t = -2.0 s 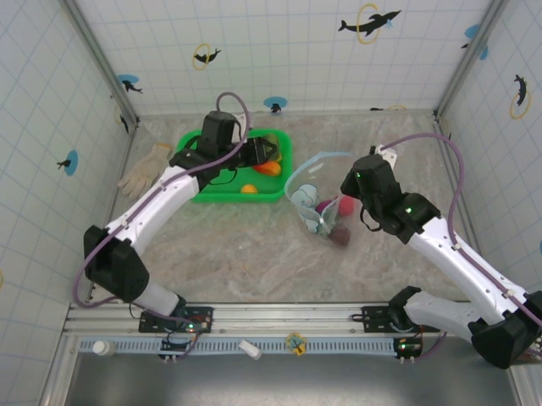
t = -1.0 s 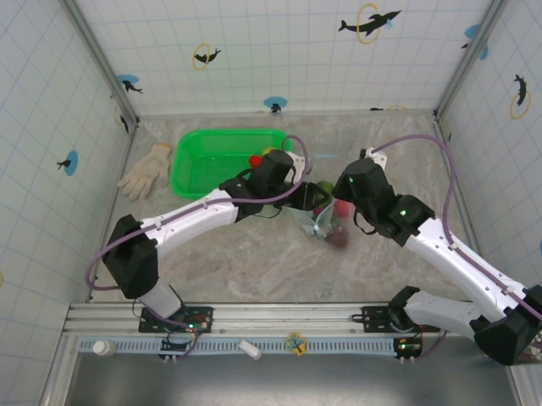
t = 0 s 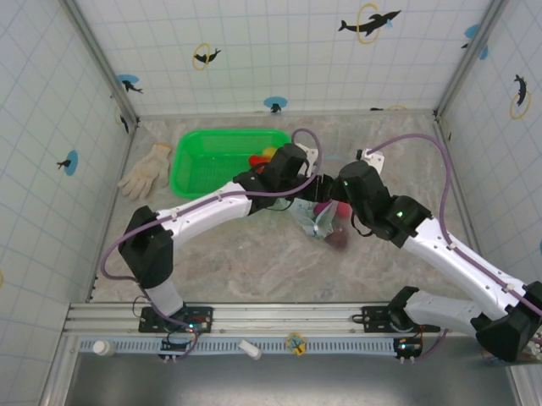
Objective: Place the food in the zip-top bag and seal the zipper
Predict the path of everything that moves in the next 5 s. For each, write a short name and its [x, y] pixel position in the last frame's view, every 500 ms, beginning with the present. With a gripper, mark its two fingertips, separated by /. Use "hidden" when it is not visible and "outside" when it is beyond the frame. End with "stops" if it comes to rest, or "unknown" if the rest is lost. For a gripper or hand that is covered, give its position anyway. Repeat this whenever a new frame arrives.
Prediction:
clear zip-top bag with blue elephant print: [325, 199] [335, 195] [335, 193] [330, 195] stops
dark olive-green avocado: hidden [344, 186] [341, 178] [334, 182] stops
small orange fruit: hidden [249, 191] [249, 191] [249, 192] [248, 193] [248, 193] [248, 193] [246, 193] [243, 187] [260, 175] [288, 189]
round red fruit: [341, 208] [352, 203] [353, 197] [348, 200] stops
purple onion: [323, 210] [333, 205] [336, 201] [331, 202] stops
round dark brown fruit: [336, 238] [346, 233] [357, 223] [355, 225] stops
round green fruit: [320, 228] [330, 222] [339, 218] [334, 217] [332, 218] stops
robot's left gripper: [320, 185]/[339, 189] [301, 169]/[318, 172] [249, 159]/[269, 154] [238, 187]/[260, 184] [243, 187]/[257, 185] [245, 183]/[251, 182] [241, 174]/[256, 171] [240, 194]/[254, 191] [238, 188]/[250, 185] [246, 154]/[257, 150] [295, 186]/[303, 187]
robot's right gripper: [344, 175]/[345, 175] [363, 167]/[363, 167] [359, 154]/[360, 154] [344, 170]/[345, 170] [343, 174]/[343, 174] [344, 173]/[345, 173] [344, 174]/[345, 174] [346, 177]/[347, 177] [348, 176]/[349, 176] [348, 176]/[349, 176] [344, 176]/[344, 177]

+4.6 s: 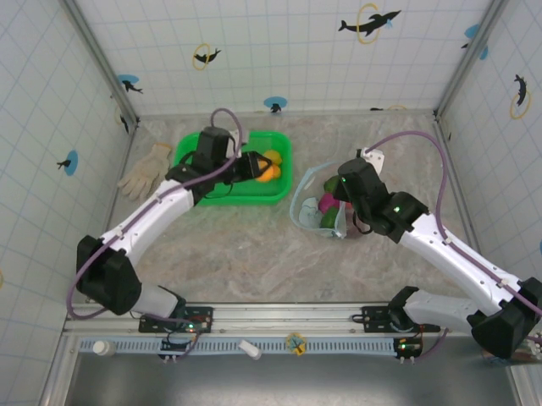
small orange fruit: [264, 172] [294, 193] [313, 206] hidden hidden [342, 178] stops
red-orange mango: [265, 168] [263, 167] [263, 167] [263, 167] [264, 168] [266, 169] [266, 169] [266, 169] [263, 169] [256, 167] [283, 165]
round red fruit: [346, 201] [345, 202] [341, 204] [335, 207] [338, 205] [344, 201] stops
purple onion: [329, 203] [328, 204] [324, 205] [317, 207] [320, 205] [324, 201] stops
round dark brown fruit: [353, 227] [352, 228] [345, 230] [328, 234] [335, 231] [346, 227] stops
round green fruit: [331, 219] [330, 220] [326, 221] [318, 223] [321, 220] [327, 215] stops
robot's left gripper: [260, 166]/[270, 163] [301, 189]/[309, 190] [315, 185]/[325, 186] [317, 177]/[334, 178] [309, 172]/[324, 172] [269, 153]/[282, 150] [251, 166]/[263, 152] [256, 168]/[265, 155] [258, 167]/[263, 161] [245, 164]/[251, 158] [277, 157]/[283, 154]
robot's right gripper: [348, 176]/[349, 176] [343, 177]/[343, 177] [334, 178]/[334, 178] [337, 171]/[337, 171] [346, 157]/[346, 157] [352, 170]/[352, 170] [348, 171]/[349, 171] stops

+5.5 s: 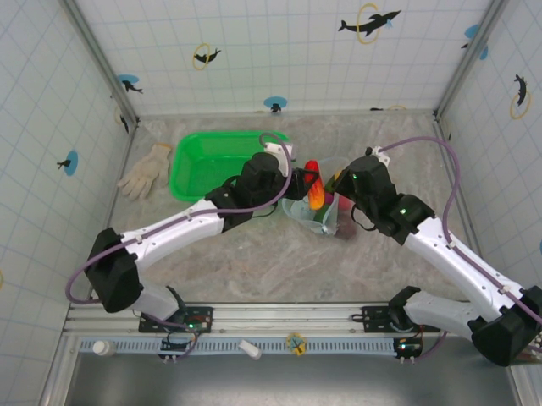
red-orange mango: [314, 184] [319, 206] [313, 206] [313, 206] [315, 206] [315, 207] [314, 207] [314, 207] [313, 208] [312, 210] [311, 213]
yellow lemon: hidden [272, 157] hidden [272, 157] [272, 157] [272, 157] [272, 156] [269, 157] [259, 161] [277, 175] [301, 191]
robot's left gripper: [309, 174]/[317, 175] [319, 186]/[337, 190] [310, 165]/[328, 170] [261, 137]/[278, 129] [261, 162]/[276, 148] [265, 167]/[278, 153] [266, 166]/[277, 154] [268, 158]/[275, 151] [257, 165]/[265, 158] [249, 165]/[258, 162] [300, 205]/[310, 207]

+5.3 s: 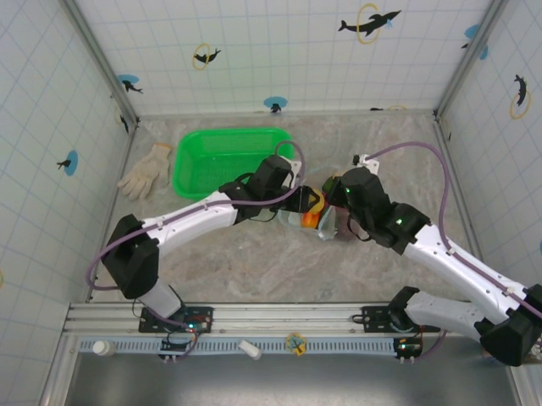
clear zip-top bag with blue elephant print: [322, 201] [320, 202] [318, 205] [317, 206] [305, 203] [296, 201] stops
dark olive-green avocado: [329, 185] [328, 187] [320, 194] [320, 196] [319, 189] [318, 185] stops
small orange fruit: [340, 181] [337, 182] [329, 184] [327, 185] [324, 182] [316, 182] stops
red-orange mango: [311, 214] [310, 212] [306, 217] [307, 219] [296, 215] [287, 213] stops
yellow lemon: [315, 200] [321, 205] [319, 209] [320, 211] [307, 209] [296, 208] stops
round red fruit: [340, 204] [340, 204] [334, 203] [335, 203] [332, 201] stops
purple onion: [325, 205] hidden hidden hidden [311, 201] stops
round dark brown fruit: [345, 228] [346, 229] [345, 230] [348, 231] [335, 230] [324, 229] stops
round green fruit: [324, 220] [325, 221] [323, 227] [325, 229] [315, 226] [307, 224] stops
robot's left gripper: [304, 198]/[318, 200] [298, 184]/[317, 188] [284, 177]/[301, 185] [298, 180]/[302, 182] [283, 168]/[283, 168] [271, 174]/[271, 174] stops
robot's right gripper: [335, 179]/[336, 179] [336, 177]/[337, 178] [333, 170]/[334, 170] [330, 173]/[331, 173] [329, 175]/[343, 172] [303, 251]/[309, 239] [292, 244]/[297, 233] [286, 241]/[290, 232] [285, 237]/[288, 231] [282, 236]/[285, 230] [281, 233]/[281, 232]

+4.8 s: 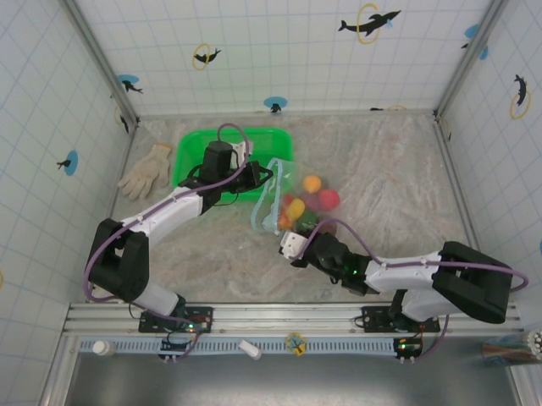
clear zip-top bag with blue elephant print: [296, 201] [296, 196] [295, 201] [294, 205] [293, 210] [300, 208] [300, 210] [302, 211] [302, 210] [304, 210] [310, 205]
dark olive-green avocado: [319, 184] [318, 186] hidden hidden hidden hidden hidden hidden hidden [284, 244] [286, 236]
small orange fruit: [313, 184] [312, 185] hidden hidden hidden [305, 196] [302, 197] [299, 198] [291, 201] [284, 208] [288, 201]
yellow lemon: [295, 209] [302, 207] hidden hidden hidden hidden hidden hidden hidden [275, 225] [279, 218]
round dark brown fruit: [324, 227] [323, 225] [323, 231] [324, 237] [324, 244] [335, 233] [335, 235] [337, 233] [340, 224] [337, 225] [339, 220]
round green fruit: [307, 222] [313, 219] [311, 223] [310, 227] [309, 231] [318, 225] [318, 226] [321, 227] [328, 223] [325, 227] hidden
robot's left gripper: [272, 174]/[272, 174] [267, 172]/[274, 170] [253, 142]/[263, 143] [266, 136]/[279, 151] [289, 155]/[298, 181] [305, 169]/[309, 192] [313, 184]/[314, 192] [314, 186]/[314, 189] [309, 182]/[309, 184] [287, 189]/[287, 191] [265, 193]/[267, 195]
robot's right gripper: [280, 235]/[282, 230] [287, 226]/[287, 226] [323, 192]/[323, 192] [311, 188]/[311, 187] [312, 180]/[312, 180] [314, 189]/[315, 188] [315, 193]/[315, 193] [317, 191]/[318, 191] [328, 183]/[328, 182] [342, 174]/[343, 174] [362, 164]/[363, 164]

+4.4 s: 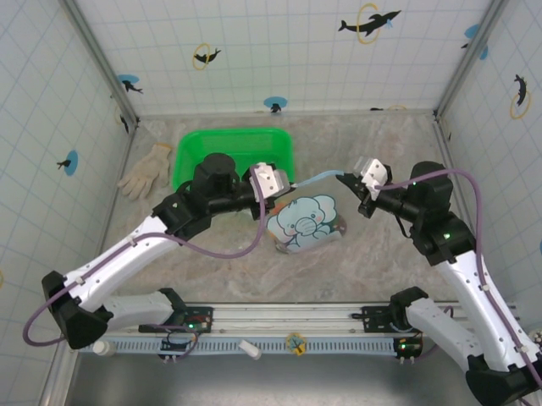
clear zip-top bag with blue elephant print: [302, 211] [308, 206] [315, 201] [310, 206] [302, 214] [300, 218] [316, 207] [332, 196] [337, 206] [338, 214] [338, 214]
dark olive-green avocado: [284, 245] [286, 237] [288, 229] [280, 230] [271, 233] [268, 231] [290, 204] [311, 177] hidden hidden hidden
small orange fruit: [283, 209] [287, 202] [292, 195] [292, 198] [290, 203] [291, 204] [304, 190] [317, 175] [322, 177] [321, 182] [321, 182]
red-orange mango: [276, 218] [282, 212] [288, 207] [285, 210] [279, 215] [279, 217] [297, 207] [315, 198] [320, 203] [319, 209] [319, 209]
yellow lemon: [274, 227] [278, 220] [282, 213] [277, 215] [271, 218] [271, 218] [302, 201] [332, 183] [352, 194] [356, 205] [356, 205]
round red fruit: hidden hidden hidden hidden hidden hidden hidden [346, 171] [346, 181] [346, 186] [346, 186]
purple onion: hidden hidden [296, 225] [289, 229] [280, 235] [278, 235] [302, 215] [326, 194] [335, 194] stops
round dark brown fruit: [336, 226] [338, 221] [340, 216] hidden hidden hidden hidden [368, 181] [368, 189] [368, 194] [368, 194]
round green fruit: [325, 227] hidden hidden hidden hidden hidden hidden [357, 195] [357, 212] [357, 224] [357, 224]
robot's left gripper: [292, 185]/[293, 188] [268, 193]/[269, 195] [256, 191]/[257, 193] [252, 195]/[254, 197] [254, 200]/[255, 202] [251, 201]/[254, 205] [242, 184]/[261, 208] [239, 185]/[261, 207] [243, 185]/[266, 208] [231, 184]/[259, 199] [176, 203]/[205, 202]
robot's right gripper: [338, 176]/[339, 175] [360, 165]/[360, 165] [369, 166]/[369, 165] [362, 170]/[376, 161] [299, 210]/[304, 191] [304, 203]/[304, 202] [338, 173]/[339, 172] [349, 157]/[349, 157] [322, 253]/[329, 236] [340, 205]/[372, 192] [361, 202]/[395, 197]

